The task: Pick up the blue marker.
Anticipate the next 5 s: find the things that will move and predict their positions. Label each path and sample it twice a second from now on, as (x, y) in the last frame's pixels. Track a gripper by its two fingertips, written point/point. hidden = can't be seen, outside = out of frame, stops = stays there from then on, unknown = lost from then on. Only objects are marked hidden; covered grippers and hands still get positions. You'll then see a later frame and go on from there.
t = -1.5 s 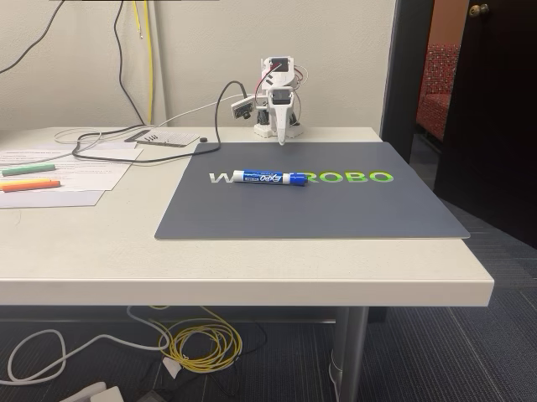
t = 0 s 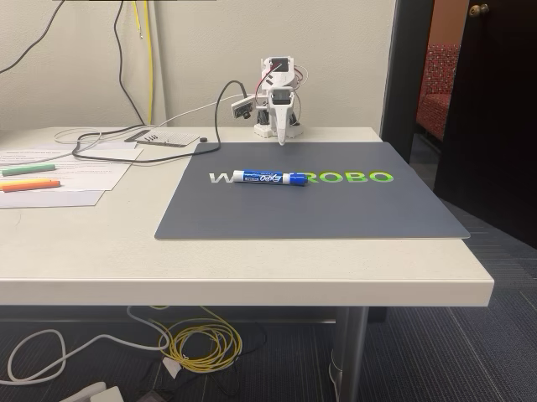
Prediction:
gripper: (284, 143)/(284, 143) (284, 143)/(284, 143) (284, 143)/(284, 142) (283, 124)/(283, 124) (282, 90)/(282, 90) (279, 103)/(280, 102) (271, 131)/(276, 132) (275, 154)/(280, 157) (273, 165)/(275, 169) (271, 173)/(273, 179) (271, 177)/(273, 182)

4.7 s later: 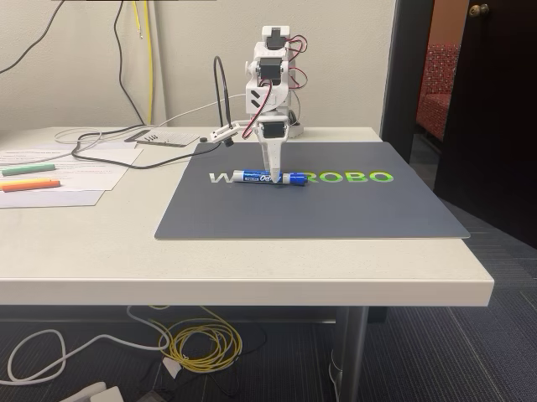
blue Expo marker: (269, 178) (269, 176) (271, 162) (276, 124) (284, 88) (286, 108) (287, 107) (288, 96) stops
gripper: (271, 176)/(274, 181) (271, 177)/(272, 180) (272, 174)/(272, 176) (277, 131)/(278, 133) (287, 88)/(288, 87) (287, 111)/(287, 110) (290, 125)/(290, 124) (290, 99)/(290, 98) stops

